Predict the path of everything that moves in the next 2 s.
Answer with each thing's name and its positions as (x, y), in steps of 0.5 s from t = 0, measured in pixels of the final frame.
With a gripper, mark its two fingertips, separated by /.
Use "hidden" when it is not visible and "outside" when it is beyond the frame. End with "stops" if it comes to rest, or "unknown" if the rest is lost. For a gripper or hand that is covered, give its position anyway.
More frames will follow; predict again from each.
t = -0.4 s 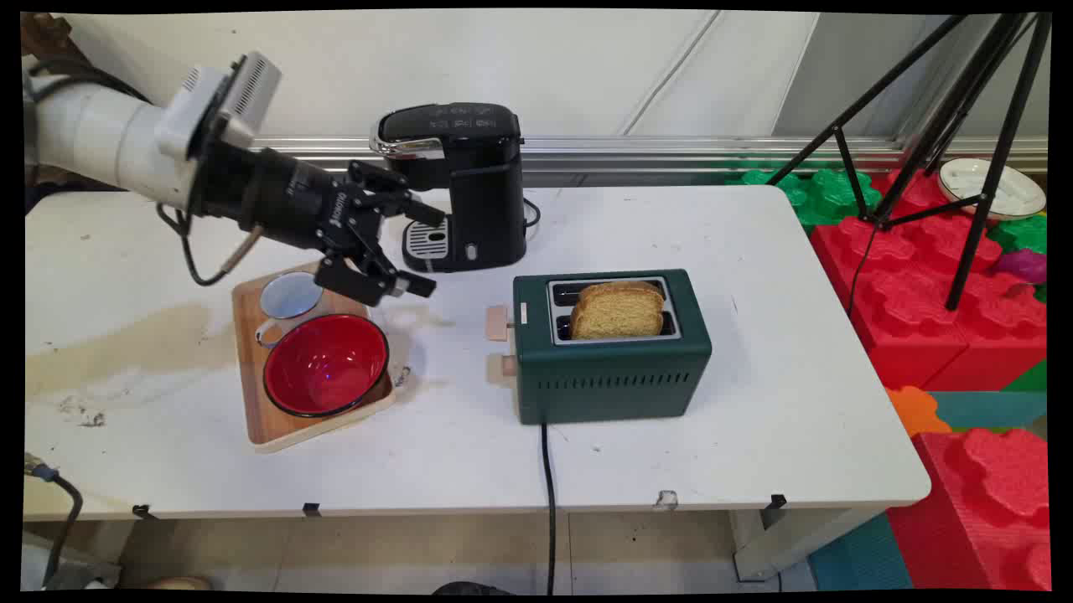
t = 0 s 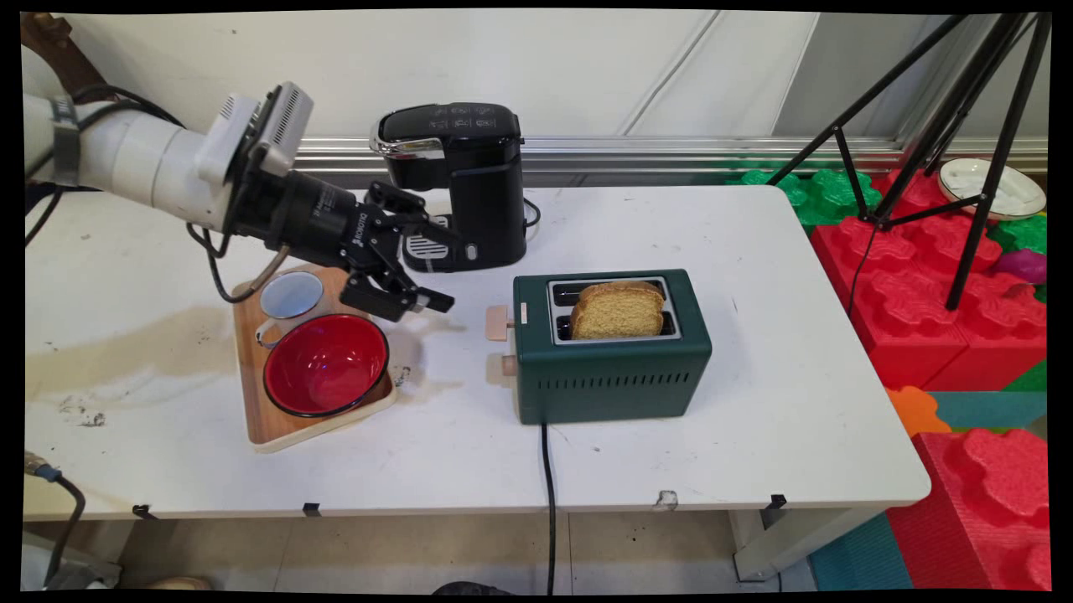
black robot gripper: (451, 305)/(459, 241) (472, 297)/(474, 282) (486, 305)/(489, 295) (496, 314)/(499, 304) (496, 325)/(500, 315)

